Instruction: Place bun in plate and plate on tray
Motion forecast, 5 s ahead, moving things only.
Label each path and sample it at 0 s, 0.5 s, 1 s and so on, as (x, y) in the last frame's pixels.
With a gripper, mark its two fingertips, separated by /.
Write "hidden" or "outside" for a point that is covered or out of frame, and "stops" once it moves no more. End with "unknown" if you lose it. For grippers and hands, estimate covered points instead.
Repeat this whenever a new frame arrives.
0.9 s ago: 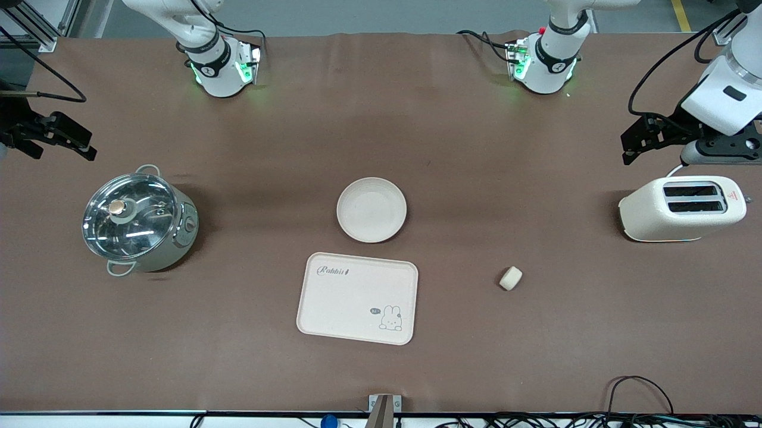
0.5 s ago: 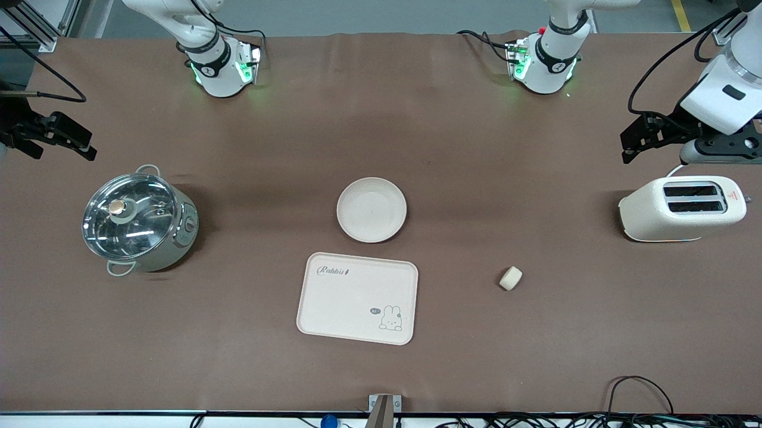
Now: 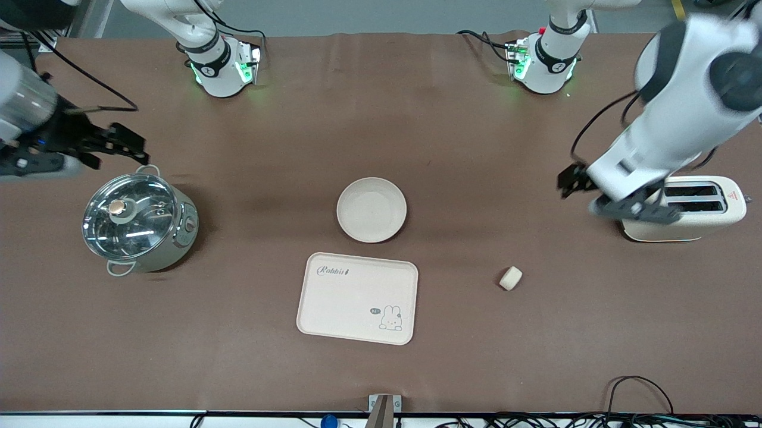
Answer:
small white bun: (511, 278) (511, 278) (511, 278) (505, 276) (469, 263) (412, 231) (379, 221) (371, 225) (353, 238) (357, 270) (362, 297)
round cream plate: (371, 209) (371, 209) (371, 209) (371, 209) (371, 209) (371, 209) (371, 209) (371, 211) (368, 224) (356, 263) (359, 292)
robot's left gripper: (563, 197)/(608, 204) (506, 270)/(539, 285) (496, 271)/(525, 285) (502, 276)/(518, 284) (475, 265)/(481, 267) (407, 227)/(412, 226) (372, 214)/(384, 211) (364, 220)/(393, 211) (448, 251)/(485, 251) (569, 239)/(614, 242) (636, 170)/(690, 175)
robot's right gripper: (103, 166)/(148, 162) (194, 209)/(230, 205) (277, 208)/(309, 208) (312, 211)/(341, 214) (323, 210)/(348, 212) (331, 208)/(348, 209) (338, 210)/(344, 210) (341, 210)/(342, 210) (337, 219)/(338, 219) (317, 258)/(318, 258) (327, 284)/(328, 284)

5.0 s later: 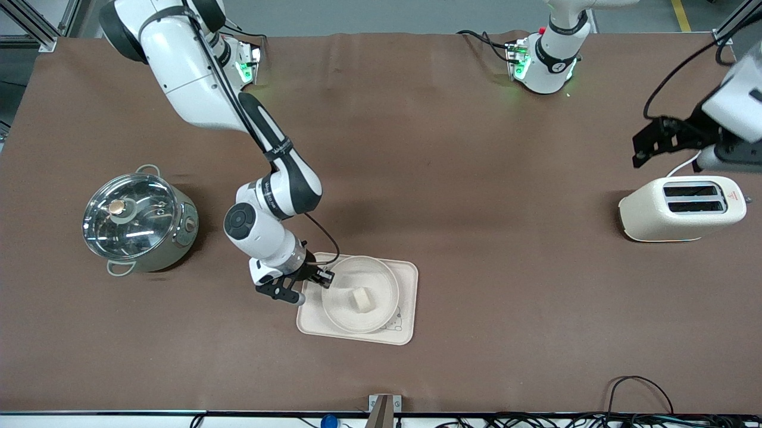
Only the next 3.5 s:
robot's left gripper: (637, 165)/(692, 169) (625, 154)/(679, 159) (634, 158)/(689, 164) (638, 159)/(693, 165) (632, 162)/(685, 168) (643, 166)/(697, 171) stops
robot's right gripper: (327, 285)/(328, 286) (322, 290)/(324, 291) (326, 288)/(327, 288) (321, 279)/(341, 283) (241, 246)/(273, 251) (118, 198)/(159, 200) (55, 145)/(105, 150) (36, 155)/(86, 160)

